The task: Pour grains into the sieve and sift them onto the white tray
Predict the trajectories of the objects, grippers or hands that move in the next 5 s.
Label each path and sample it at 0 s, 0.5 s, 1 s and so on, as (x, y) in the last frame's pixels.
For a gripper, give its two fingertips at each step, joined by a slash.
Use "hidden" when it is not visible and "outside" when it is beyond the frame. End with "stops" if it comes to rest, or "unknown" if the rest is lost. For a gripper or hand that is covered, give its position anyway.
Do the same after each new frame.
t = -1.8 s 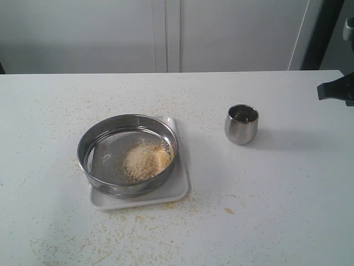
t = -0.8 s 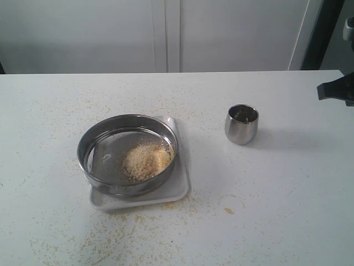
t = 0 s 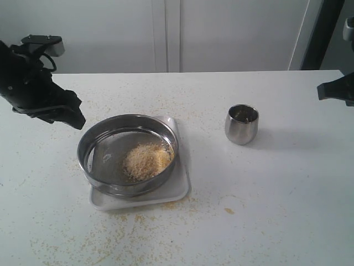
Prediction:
round metal sieve: (128, 155) (128, 155) (128, 155) (128, 155) (128, 155) (124, 161) (124, 157) (122, 150) (123, 146) (124, 143) (124, 143)
white rectangular tray: (138, 163) (138, 163) (138, 163) (138, 163) (138, 163) (135, 167) (131, 170) stops
robot's left gripper: (52, 119)/(84, 121) (72, 130)/(100, 132) (75, 138)/(102, 140) (77, 143)/(101, 144) (77, 147)/(101, 148) (86, 148)/(90, 148) (85, 149)/(90, 149) (82, 137)/(87, 137) (79, 137)/(84, 136) (82, 136)/(87, 135) (86, 137)/(91, 136)

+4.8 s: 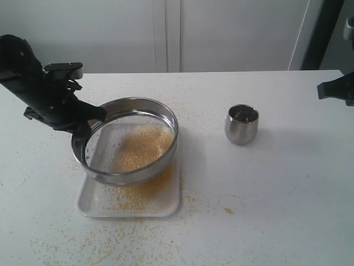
round metal sieve: (125, 141) (121, 145) (119, 150) (118, 152) (118, 148) (118, 144) (118, 138) (117, 159) (120, 154) (119, 152) (121, 146)
robot's left gripper: (86, 132)/(91, 131) (84, 141)/(88, 141) (83, 134)/(88, 134) (80, 134)/(85, 134) (81, 133)/(86, 133) (81, 139)/(86, 140) (79, 136)/(84, 135) (82, 130)/(87, 130) (83, 135)/(88, 134) (82, 133)/(86, 133) (87, 142)/(91, 141)

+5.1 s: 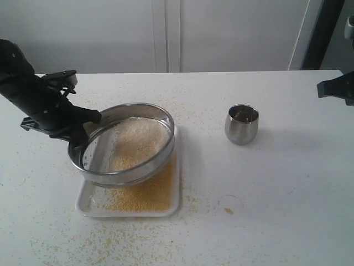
round metal sieve: (122, 145) (123, 145) (124, 153) (120, 152) (116, 152) (114, 150) (119, 146) (123, 141) (126, 147) (129, 153) (131, 144)
robot's left gripper: (81, 139)/(86, 138) (88, 136)/(93, 136) (83, 133)/(87, 133) (76, 124)/(81, 124) (79, 120)/(83, 120) (80, 126)/(84, 127) (95, 130)/(100, 130) (97, 122)/(101, 122) (89, 130)/(93, 131) (84, 128)/(88, 129) (77, 122)/(82, 122)

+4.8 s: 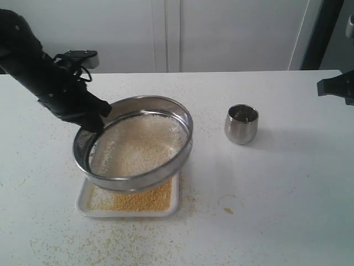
round metal sieve: (133, 144) (127, 146) (116, 142) (110, 144) (114, 144) (112, 143) (109, 154) (109, 130) (108, 144) (75, 132) (40, 119)
robot's left gripper: (88, 125)/(92, 125) (79, 118)/(84, 118) (73, 119)/(78, 119) (77, 126)/(81, 127) (71, 123)/(76, 124) (74, 124)/(79, 125) (78, 122)/(83, 123) (80, 108)/(85, 108) (90, 125)/(94, 126) (52, 120)/(57, 121) outside

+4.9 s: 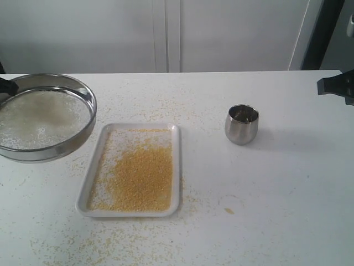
round metal sieve: (39, 117) (47, 123) (48, 128) (48, 132) stops
robot's left gripper: outside outside/(3, 117) outside/(3, 123) (3, 134)/(8, 133) outside/(19, 126) outside outside outside outside outside outside

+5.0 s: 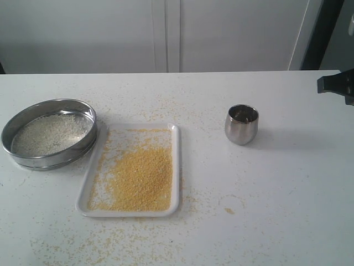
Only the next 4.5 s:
robot's right gripper: (349, 98)/(349, 98) (349, 98)/(349, 98) (349, 98)/(349, 98) (349, 98)/(349, 98) outside outside outside outside outside outside

